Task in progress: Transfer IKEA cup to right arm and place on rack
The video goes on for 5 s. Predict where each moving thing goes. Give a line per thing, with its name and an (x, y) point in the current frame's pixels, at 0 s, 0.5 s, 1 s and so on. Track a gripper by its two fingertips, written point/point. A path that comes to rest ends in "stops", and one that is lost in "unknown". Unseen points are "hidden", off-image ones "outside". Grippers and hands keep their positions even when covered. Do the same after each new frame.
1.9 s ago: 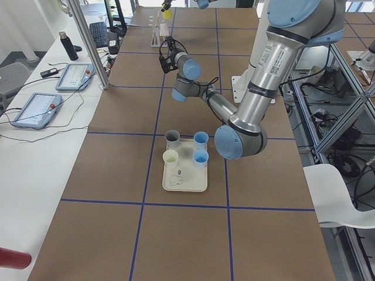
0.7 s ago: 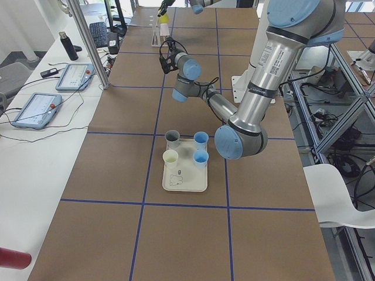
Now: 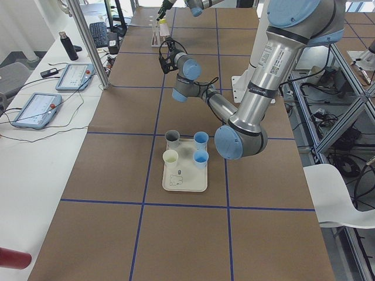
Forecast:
pale cream cup: (171, 159) (171, 159) (171, 159) (171, 159) (171, 159) (171, 159) (171, 159) (171, 159) (170, 155) (165, 131) (160, 107)
robot's left gripper: (172, 57)/(167, 42) (171, 71)/(169, 54) (163, 100)/(167, 83) (151, 140)/(159, 124) (150, 164)/(158, 148) (154, 170)/(159, 155) (161, 169)/(166, 154) (166, 170)/(171, 157) (171, 166)/(172, 163) (164, 164)/(165, 163) (159, 127)/(159, 127)
robot's right gripper: (158, 20)/(159, 14) (158, 20)/(159, 14) (161, 22)/(162, 18) (170, 29)/(171, 27) (173, 34)/(174, 32) (173, 35)/(174, 33) (173, 36)/(174, 33) (174, 38)/(174, 35) (174, 40)/(175, 36) (175, 41)/(176, 38) (176, 42)/(177, 40)

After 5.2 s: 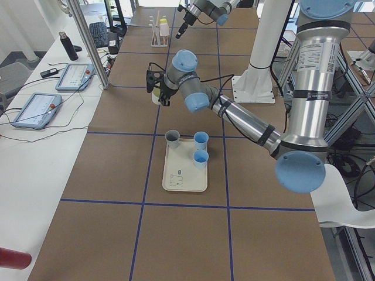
pale cream cup: (158, 96) (165, 71) (173, 47) (180, 25) (184, 24) (188, 24) (192, 23) (195, 23) stops
robot's left gripper: (160, 102)/(160, 102) (168, 60)/(168, 59) (176, 37)/(176, 36) (183, 32)/(183, 32) (187, 31)/(186, 31) (191, 31)/(190, 31) (195, 31)/(194, 30) (198, 31)/(198, 31) (199, 30)/(199, 29) stops
robot's right gripper: (177, 38)/(178, 38) (181, 27)/(183, 32) (184, 13)/(188, 25) (187, 11)/(192, 24) (191, 14)/(197, 28) stops

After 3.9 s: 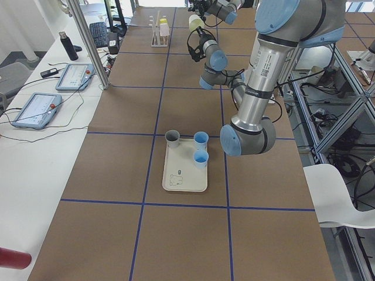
pale cream cup: (196, 23) (196, 22) (196, 21) (196, 20) (196, 20) (192, 21) (186, 22) (179, 24) (176, 18) (173, 10) (172, 6)
robot's left gripper: (199, 30)/(199, 30) (199, 28)/(199, 28) (199, 28)/(199, 28) (199, 28)/(199, 27) (199, 28)/(199, 27) (201, 33)/(196, 23) (196, 37)/(191, 22) (190, 45)/(187, 28) (183, 53)/(184, 36) (177, 55)/(183, 40) (174, 61)/(182, 48)
robot's right gripper: (190, 12)/(195, 27) (190, 12)/(195, 27) (190, 13)/(196, 27) (191, 14)/(196, 28) (191, 17)/(195, 27) (190, 17)/(194, 27) (186, 18)/(190, 28) (179, 20)/(180, 26) (168, 9)/(169, 10) (167, 1)/outside (171, 5)/(173, 2)

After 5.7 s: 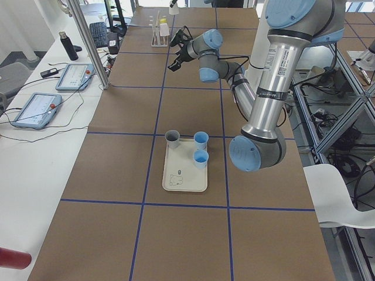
pale cream cup: (174, 9) (171, 8) (167, 8) (165, 8) (165, 9) (164, 11) (164, 14) (163, 16) (164, 17) stops
robot's left gripper: (169, 68)/(177, 55) (168, 66)/(175, 54) (168, 63)/(176, 51) (168, 63)/(176, 50) (168, 63)/(176, 50) (168, 63)/(176, 51) (168, 63)/(176, 50) (168, 62)/(176, 49) (168, 62)/(176, 49) (163, 73)/(172, 61) (162, 98)/(172, 88)
robot's right gripper: (172, 7)/(174, 5) (165, 5)/(168, 2) (164, 6)/(167, 3) (162, 7)/(165, 4) (162, 8)/(165, 5) (162, 9)/(164, 6) (161, 11)/(164, 8) (162, 12)/(165, 9) (163, 13)/(166, 9) (162, 17)/(166, 14) (172, 25)/(175, 23)

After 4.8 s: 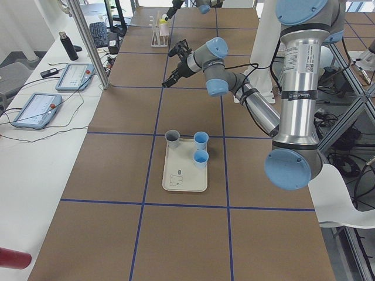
light blue cup: (200, 159) (200, 159) (200, 159) (200, 159) (200, 159) (200, 159) (200, 159) (200, 159) (200, 159) (200, 159) (182, 137)
robot's left gripper: (163, 86)/(172, 76) (167, 115)/(177, 102) (185, 148)/(192, 131) (193, 159)/(198, 142) (190, 158)/(195, 142) (186, 164)/(192, 148) (190, 168)/(195, 153) (194, 170)/(199, 155) (197, 171)/(201, 160) (199, 164)/(199, 164) (189, 155)/(189, 155)
robot's right gripper: (167, 21)/(170, 19) (181, 29)/(181, 26) (191, 33)/(188, 31) (193, 34)/(190, 32) (192, 34)/(189, 32) stops

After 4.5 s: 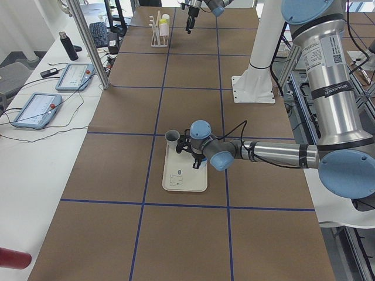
light blue cup: (200, 159) (181, 137) (163, 115) (158, 91) (161, 66) (163, 48) (164, 43) (165, 37) (165, 36) (166, 34) (166, 33)
robot's left gripper: (199, 164)/(199, 164) (189, 155)/(189, 155) (164, 130)/(164, 130) (160, 87)/(160, 87) (161, 64)/(160, 64) (165, 56)/(165, 55) (167, 50)/(166, 50) (167, 44)/(167, 43) (168, 41)/(168, 41) stops
robot's right gripper: (189, 34)/(187, 31) (189, 34)/(187, 31) (186, 33)/(185, 31) (181, 30)/(182, 31) (179, 26)/(181, 30) (177, 21)/(181, 28) stops

